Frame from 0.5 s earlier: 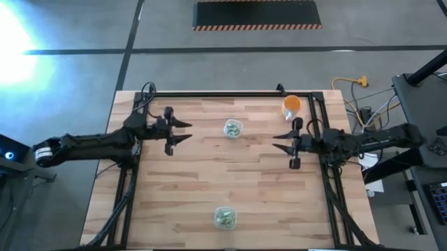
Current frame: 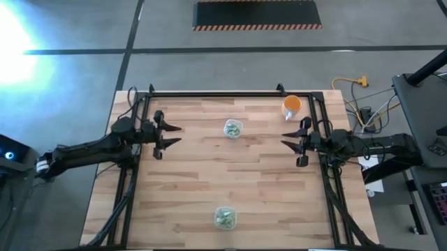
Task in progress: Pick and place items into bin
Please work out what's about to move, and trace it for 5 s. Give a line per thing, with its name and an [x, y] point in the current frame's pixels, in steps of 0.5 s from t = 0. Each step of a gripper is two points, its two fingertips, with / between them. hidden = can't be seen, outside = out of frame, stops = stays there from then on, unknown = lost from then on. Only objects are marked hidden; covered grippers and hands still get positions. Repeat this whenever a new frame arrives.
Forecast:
robot's left gripper: [181, 128]/[181, 137] [170, 132]/[170, 141] [173, 131]/[172, 139] [175, 134]/[174, 142] [174, 134]/[173, 142] [173, 132]/[174, 140] [174, 132]/[174, 140] [175, 132]/[176, 140] [176, 133]/[177, 141] [177, 135]/[178, 143] [178, 136]/[179, 144]
robot's right gripper: [281, 140]/[281, 135] [284, 146]/[284, 141] [285, 150]/[284, 145] [284, 158]/[283, 152] [282, 152]/[282, 147] [288, 148]/[288, 143] [287, 147]/[287, 142] [283, 144]/[283, 139] stops

